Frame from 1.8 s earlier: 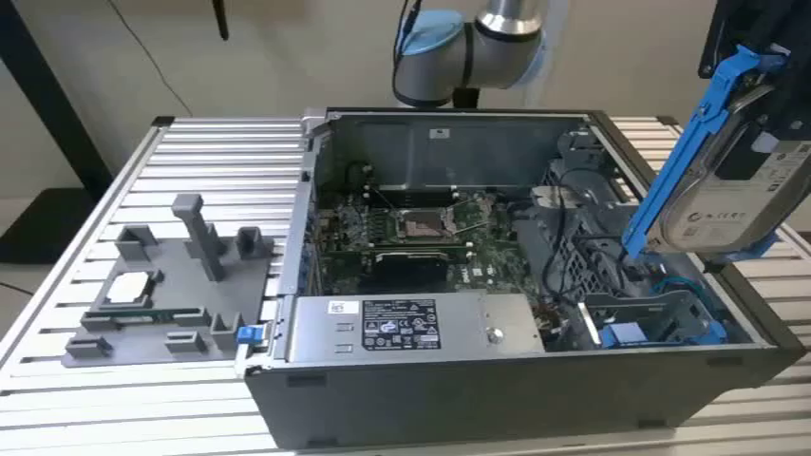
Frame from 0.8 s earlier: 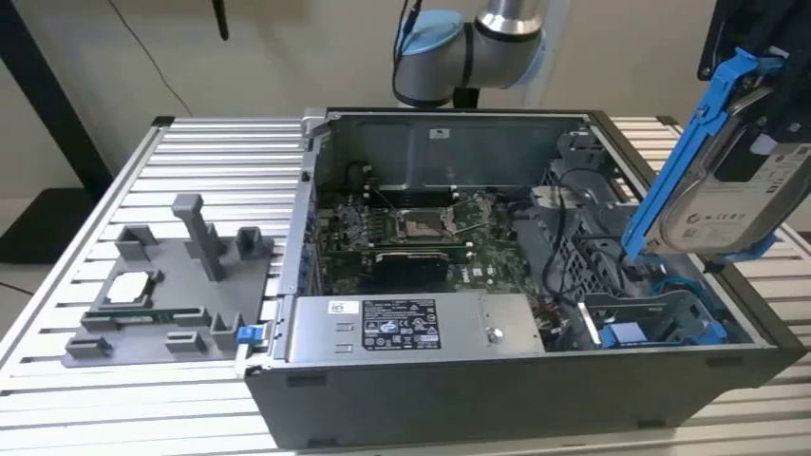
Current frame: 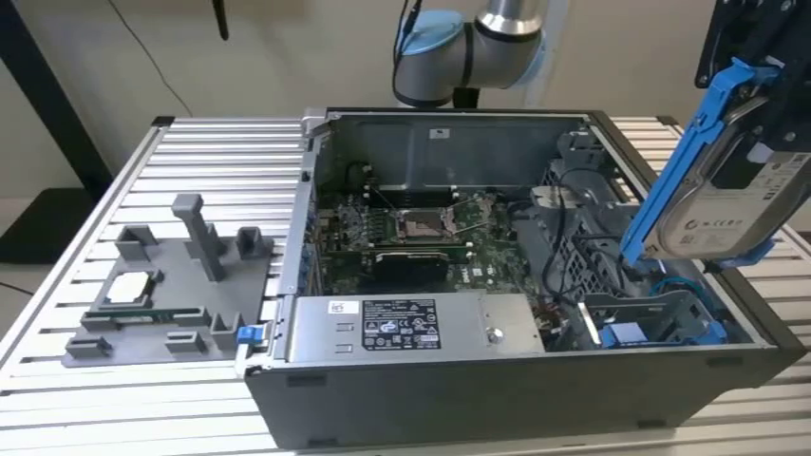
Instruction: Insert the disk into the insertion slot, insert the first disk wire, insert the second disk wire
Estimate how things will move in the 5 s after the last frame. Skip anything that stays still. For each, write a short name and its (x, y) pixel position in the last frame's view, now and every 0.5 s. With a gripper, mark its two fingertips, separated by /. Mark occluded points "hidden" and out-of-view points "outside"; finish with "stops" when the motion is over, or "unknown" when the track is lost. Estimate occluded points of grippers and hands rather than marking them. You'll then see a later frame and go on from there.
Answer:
hard disk in blue caddy: (735, 177) (734, 181) (734, 181) (731, 184) (725, 191) (720, 197) (714, 205) (710, 210) stops
gripper: (713, 173)/(713, 173) (712, 176)/(712, 176) (712, 176)/(712, 176) (711, 178)/(711, 178) (707, 185)/(707, 185) (701, 194)/(701, 194) (696, 202)/(696, 202) (692, 208)/(692, 208) stops

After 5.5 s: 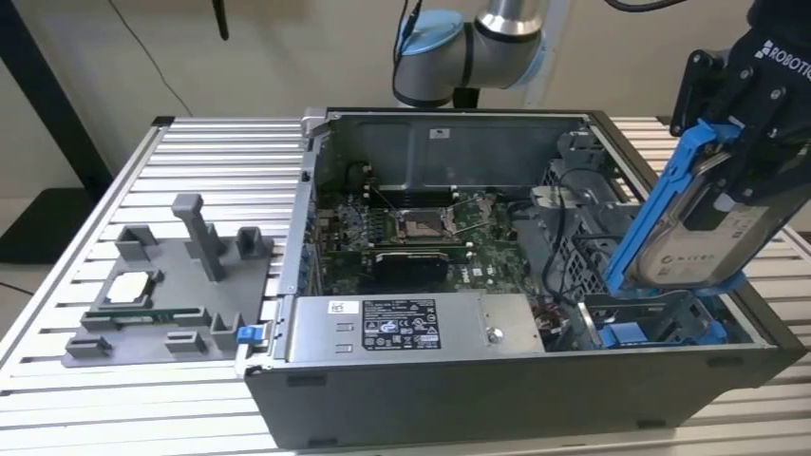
hard disk in blue caddy: (702, 218) (697, 222) (693, 227) (689, 232) (683, 239) (679, 245) (675, 250) (671, 256) (667, 261) (662, 267) (657, 271)
gripper: (686, 214)/(686, 214) (682, 217)/(682, 217) (680, 222)/(680, 222) (679, 229)/(679, 229) (675, 236)/(675, 236) (671, 241)/(671, 241) (669, 246)/(669, 246) (665, 252)/(665, 252) (660, 259)/(660, 259) (654, 265)/(654, 265) (648, 268)/(648, 268)

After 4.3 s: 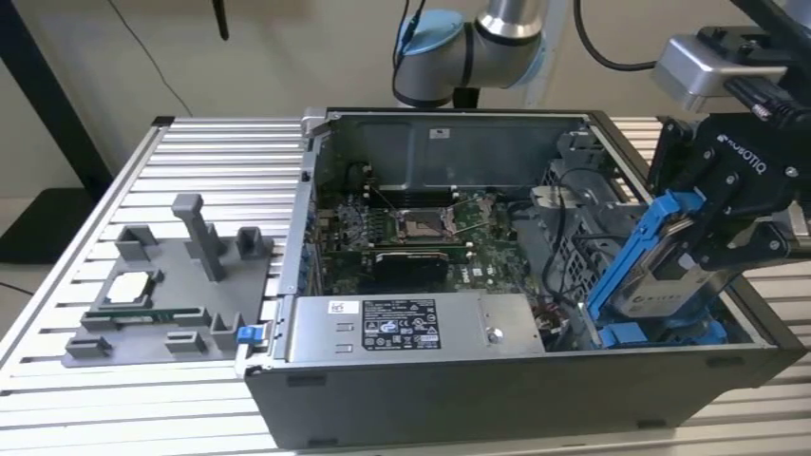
hard disk in blue caddy: (664, 265) (659, 269) (653, 280) (643, 299) (634, 319) (625, 338) stops
gripper: (657, 263)/(657, 263) (650, 267)/(650, 267) (643, 269)/(643, 269) (643, 269)/(643, 269) (630, 220)/(679, 300) (633, 209)/(683, 289) (627, 200)/(675, 276) (624, 195)/(669, 268) (617, 198)/(661, 270) (628, 243)/(628, 243) (634, 242)/(634, 242)

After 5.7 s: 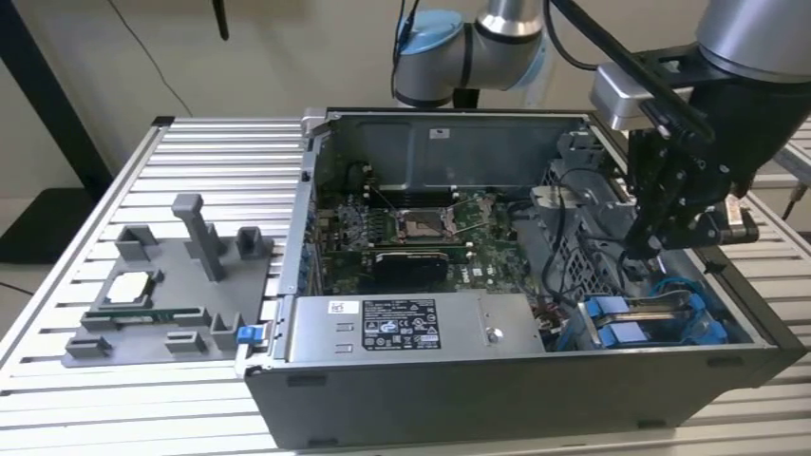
black disk wire: (603, 239) (608, 241) (614, 240) (617, 238) (619, 237) (620, 235) stops
gripper: (639, 250)/(639, 250) (648, 262)/(648, 262) (662, 266)/(662, 266) (670, 267)/(670, 267) (670, 267)/(670, 267) (672, 269)/(672, 269) (674, 273)/(674, 273) (674, 275)/(674, 275) (673, 275)/(673, 275) (671, 278)/(671, 278) (668, 283)/(668, 283)

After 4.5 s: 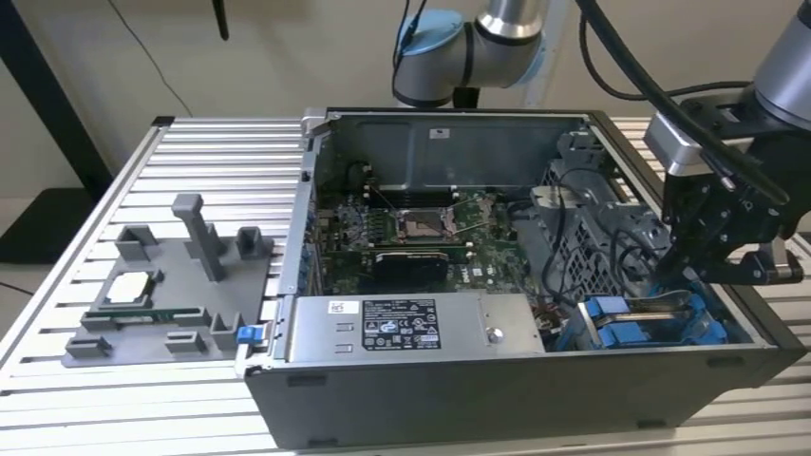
gripper: (671, 278)/(671, 278) (668, 283)/(668, 283) (667, 286)/(667, 286) (667, 288)/(667, 288) (667, 291)/(667, 291) (666, 293)/(666, 293) (666, 294)/(666, 294) (665, 297)/(665, 297) (649, 255)/(694, 333) (655, 246)/(701, 325) (659, 239)/(707, 317)

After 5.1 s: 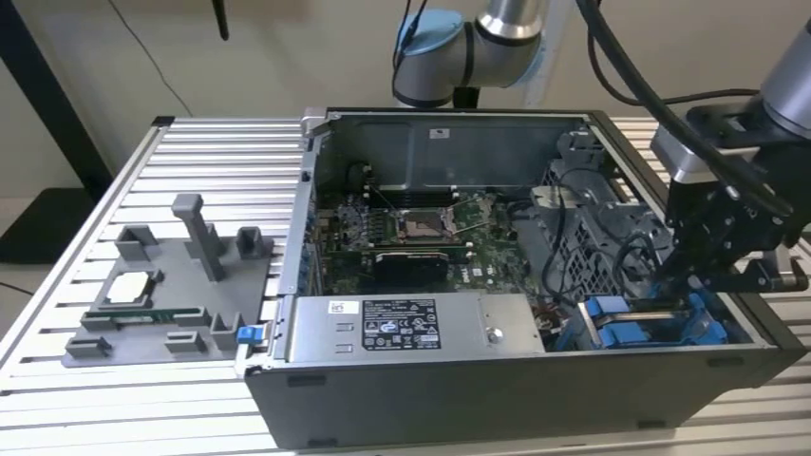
gripper: (660, 237)/(708, 316) (664, 230)/(714, 309) (665, 227)/(716, 306) (667, 227)/(718, 306) (676, 226)/(728, 304) (683, 223)/(736, 301) (691, 221)/(744, 297) (691, 217)/(742, 294) (704, 258)/(704, 258) (704, 256)/(704, 256) (700, 249)/(700, 249)

